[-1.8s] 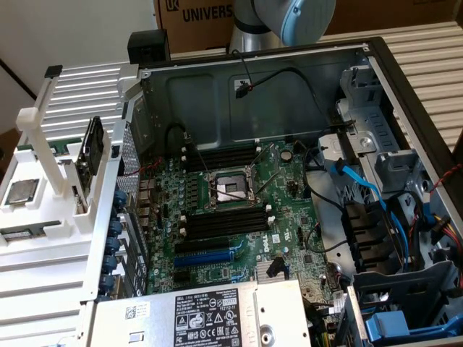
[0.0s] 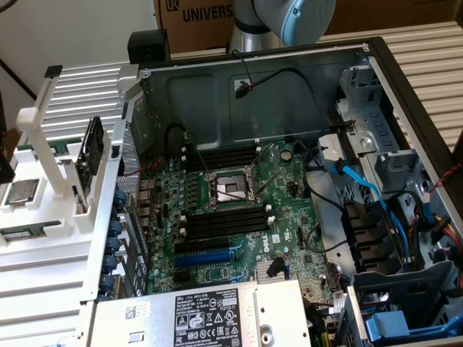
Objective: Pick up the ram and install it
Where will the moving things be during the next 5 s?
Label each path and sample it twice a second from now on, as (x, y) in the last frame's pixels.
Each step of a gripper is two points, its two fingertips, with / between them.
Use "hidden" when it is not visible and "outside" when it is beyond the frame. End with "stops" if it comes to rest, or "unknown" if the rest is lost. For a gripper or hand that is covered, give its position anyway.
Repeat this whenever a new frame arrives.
black robot gripper: (7, 182)/(12, 175) (7, 186)/(12, 180) (7, 191)/(12, 184) (7, 194)/(13, 185) (7, 197)/(13, 184) (7, 198)/(13, 186) (7, 200)/(14, 188) (8, 207)/(15, 194) (9, 211)/(16, 198) (11, 213)/(17, 200) (16, 217)/(22, 204)

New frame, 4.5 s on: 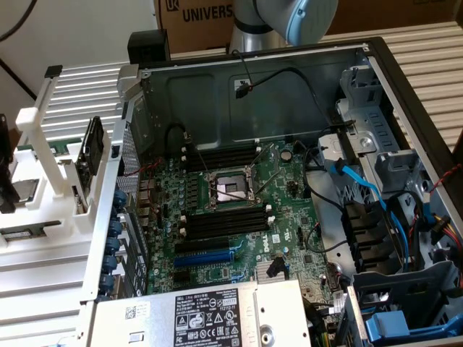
black robot gripper: (11, 213)/(17, 200) (16, 217)/(22, 204) (20, 221)/(26, 209) (24, 226)/(30, 213) (26, 230)/(32, 216) (28, 231)/(34, 218) stops

